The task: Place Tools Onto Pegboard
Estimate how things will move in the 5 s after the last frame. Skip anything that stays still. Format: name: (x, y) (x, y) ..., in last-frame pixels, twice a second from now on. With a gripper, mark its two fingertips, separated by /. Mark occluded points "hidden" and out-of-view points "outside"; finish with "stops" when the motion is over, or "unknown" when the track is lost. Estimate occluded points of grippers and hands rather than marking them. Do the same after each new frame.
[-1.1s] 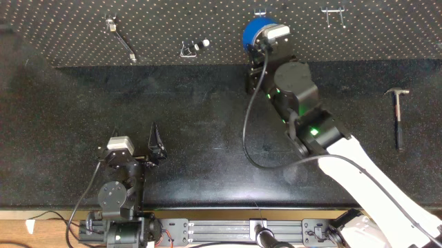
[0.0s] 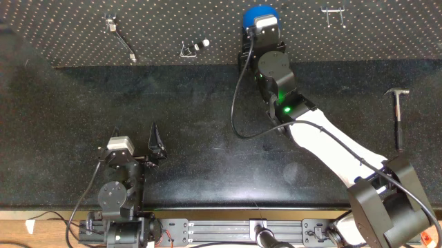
black-handled claw hammer: (398, 118) (398, 118) (398, 118) (398, 118) (398, 118) (398, 118) (397, 118) (396, 118) (400, 76) (352, 46) (335, 42)
robot's right gripper: (244, 25)/(254, 23) (259, 79)/(291, 70) (365, 119)/(406, 128) (369, 126)/(404, 130) (393, 126)/(431, 127) (379, 128)/(412, 131) (393, 129)/(398, 130) (395, 129)/(396, 129) (396, 94)/(397, 94) (338, 51)/(339, 51) (334, 57)/(335, 57)

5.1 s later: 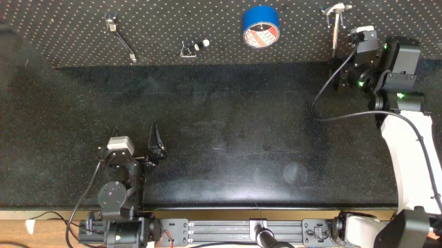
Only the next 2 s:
black-handled claw hammer: (334, 42) (331, 31) stops
robot's right gripper: (332, 57)/(333, 57) (320, 53)/(349, 52) (329, 71)/(371, 66) (326, 116)/(362, 113) (331, 120)/(368, 120)

